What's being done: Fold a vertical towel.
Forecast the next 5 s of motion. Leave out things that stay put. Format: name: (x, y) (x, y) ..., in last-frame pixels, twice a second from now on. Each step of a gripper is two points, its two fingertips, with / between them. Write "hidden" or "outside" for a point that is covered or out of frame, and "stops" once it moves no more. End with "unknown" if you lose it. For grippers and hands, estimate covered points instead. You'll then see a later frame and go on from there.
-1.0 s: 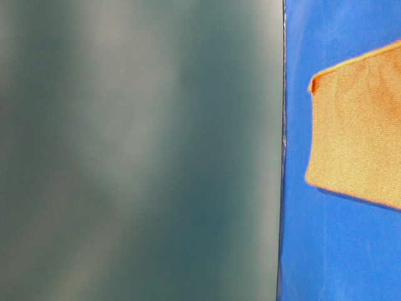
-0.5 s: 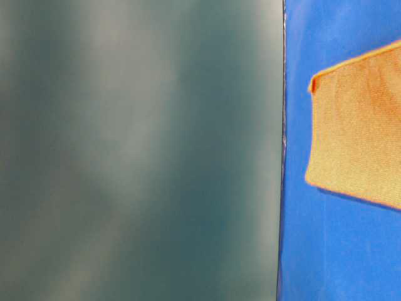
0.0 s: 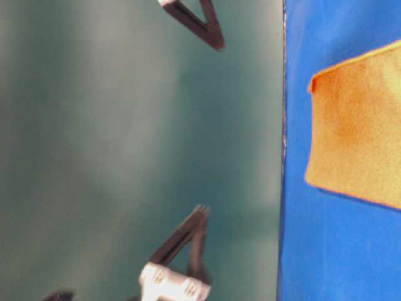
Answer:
orange towel: (359, 127) (359, 127) (359, 127) (357, 127) (351, 128) (341, 130) (351, 128) (362, 126) (370, 125) stops
left gripper: (200, 206)/(208, 208) (278, 176)/(284, 179) (314, 178)/(318, 181) (313, 181)/(317, 185) (298, 182)/(302, 186) (273, 182)/(277, 185) (307, 193)/(313, 197) (341, 205)/(348, 210) (381, 204)/(388, 209) (377, 201)/(400, 206) (344, 236)/(373, 259)
right gripper: (219, 50)/(224, 47) (290, 82)/(294, 79) (314, 87)/(318, 83) (314, 86)/(318, 82) (300, 87)/(304, 83) (272, 89)/(276, 86) (297, 75)/(301, 71) (322, 61)/(327, 56) (357, 55)/(362, 49) (364, 53)/(388, 43) (309, 37)/(330, 19)

